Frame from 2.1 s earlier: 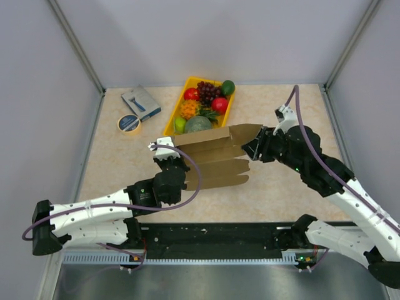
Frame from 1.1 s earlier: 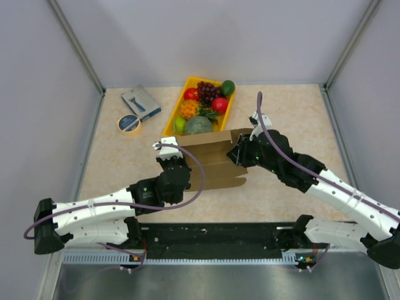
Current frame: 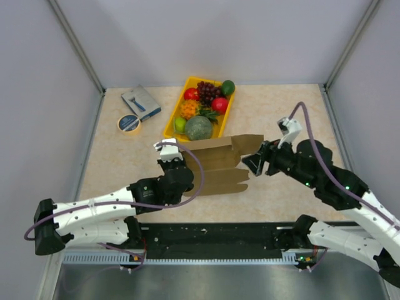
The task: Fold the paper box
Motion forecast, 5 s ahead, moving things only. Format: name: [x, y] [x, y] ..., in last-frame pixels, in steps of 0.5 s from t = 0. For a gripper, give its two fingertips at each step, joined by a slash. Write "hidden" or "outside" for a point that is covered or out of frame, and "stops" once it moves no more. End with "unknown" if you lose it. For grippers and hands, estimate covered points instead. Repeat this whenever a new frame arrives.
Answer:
brown cardboard box: [212, 164] [211, 166] [211, 169] [213, 178] [215, 179] [216, 178] [217, 178] [219, 178] [218, 178] [217, 182] [215, 182]
robot's left gripper: [181, 153]/[181, 153] [177, 153]/[177, 153] [182, 152]/[182, 152] [190, 157]/[190, 157] [192, 161]/[192, 161] stops
robot's right gripper: [243, 157]/[257, 152] [251, 154]/[265, 149] [239, 157]/[239, 157] [233, 168]/[239, 167] [229, 171]/[241, 164] [233, 165]/[234, 165] [231, 159]/[236, 157] [276, 146]/[290, 149] [257, 161]/[263, 161] [243, 173]/[245, 167] [234, 170]/[240, 163]

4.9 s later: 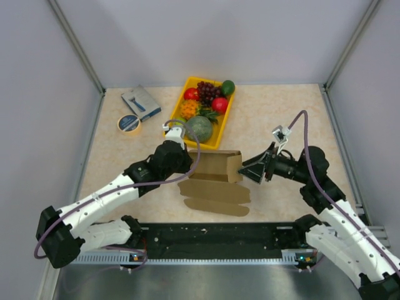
brown cardboard box: [215, 182] [215, 180] [214, 178] [213, 174] [211, 172] [213, 173] [205, 185] [205, 195] [206, 194] [204, 193] [204, 187]
robot's left gripper: [191, 160]/[191, 160] [190, 160]/[190, 160] [189, 158]/[189, 158] [188, 159]/[188, 159] [184, 158]/[184, 158] [186, 159]/[186, 159] [179, 168]/[179, 168] [180, 180]/[180, 180] [180, 180]/[181, 180] [168, 175]/[187, 174] [211, 197]/[221, 218]
robot's right gripper: [237, 169]/[242, 163] [234, 169]/[243, 165] [230, 163]/[237, 161] [237, 155]/[237, 155] [233, 152]/[235, 151] [230, 162]/[247, 156] [235, 185]/[252, 178] [234, 203]/[247, 201] [231, 207]/[238, 207] [231, 203]/[231, 203] [231, 196]/[231, 196]

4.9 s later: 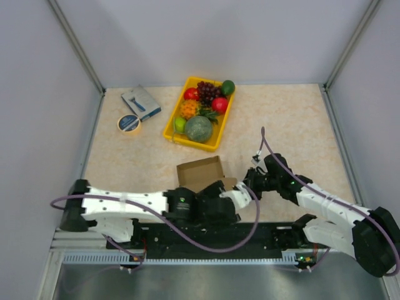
brown cardboard box: [204, 187] [204, 183] [204, 184] [205, 185] [210, 178] [213, 188] [211, 184] [211, 180] [213, 172] [215, 167] [214, 168]
robot's left gripper: [211, 196]/[222, 217] [211, 192]/[218, 212] [214, 200]/[216, 205] [222, 194]/[222, 194] [217, 157]/[217, 157] [213, 160]/[213, 160] [206, 159]/[206, 159] [191, 159]/[206, 149] [173, 158]/[190, 163] [179, 143]/[192, 151] [188, 141]/[195, 149]
robot's right gripper: [231, 196]/[231, 196] [232, 196]/[232, 196] [233, 195]/[233, 195] [253, 152]/[262, 162] [244, 166]/[259, 167] [227, 201]/[242, 190] [232, 180]/[236, 178] [237, 178]/[237, 178] [240, 167]/[240, 167] [238, 169]/[238, 169] [236, 169]/[236, 169]

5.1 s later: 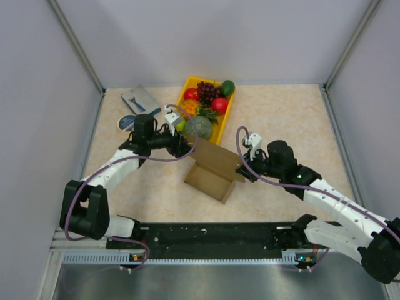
robot's left gripper: [189, 142]/[194, 149] [185, 139]/[191, 146] [188, 146]/[189, 147] [191, 154]/[191, 154] [188, 159]/[188, 159] [188, 158]/[188, 158] [188, 159]/[188, 159] [188, 158]/[188, 158] [187, 158]/[187, 158] [185, 156]/[185, 156] [185, 160]/[185, 160]
robot's right gripper: [236, 169]/[236, 169] [236, 169]/[236, 169] [235, 166]/[235, 166] [235, 160]/[247, 155] [251, 160]/[259, 154] [239, 157]/[244, 148] [238, 154]/[243, 145] [239, 151]/[240, 150] [235, 155]/[237, 153] [236, 153]/[236, 153] [231, 161]/[231, 161]

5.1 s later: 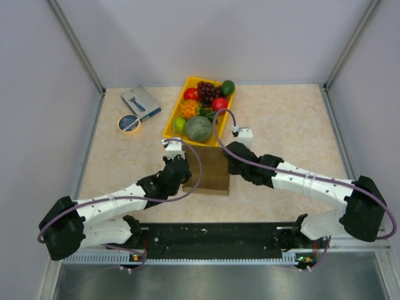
brown cardboard box: [208, 171] [206, 174] [205, 177] [205, 180] [207, 183] [209, 186] [210, 191] [211, 193] [213, 195] [214, 194] [218, 197]
robot's left gripper: [185, 160]/[185, 160] [185, 169]/[185, 169] [181, 178]/[181, 178] [181, 180]/[181, 180] [184, 180]/[184, 180] [182, 188]/[194, 189] [187, 202]/[195, 207] [186, 176]/[191, 176] [201, 190]/[204, 191] [191, 188]/[204, 192] [181, 188]/[197, 189]
robot's right gripper: [231, 164]/[231, 164] [229, 172]/[229, 172] [225, 183]/[229, 183] [229, 186]/[239, 184] [195, 159]/[201, 162] [190, 175]/[194, 178] [190, 179]/[194, 181] [203, 182]/[207, 182] [219, 198]/[221, 198] [224, 196]/[228, 195] [233, 195]/[243, 191]

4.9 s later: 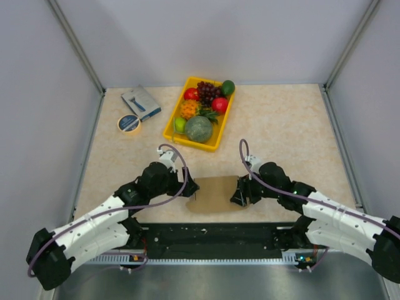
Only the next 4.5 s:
brown cardboard box: [216, 194] [225, 204] [228, 205] [228, 204] [226, 204] [223, 203] [223, 203] [222, 199] [217, 189] [214, 183]
robot's left gripper: [181, 185]/[198, 187] [184, 191]/[199, 192] [184, 189]/[195, 191] [197, 217]/[207, 218] [196, 204]/[208, 199] [189, 179]/[202, 174] [186, 211]/[196, 205] [199, 218]/[207, 210] [191, 187]/[200, 181] [174, 185]/[189, 183]
robot's right gripper: [231, 199]/[240, 194] [237, 191]/[247, 188] [235, 187]/[243, 187] [237, 184]/[245, 185] [237, 184]/[245, 185] [233, 184]/[240, 187] [229, 175]/[240, 171] [228, 187]/[237, 183] [230, 184]/[237, 185] [236, 185]/[248, 183]

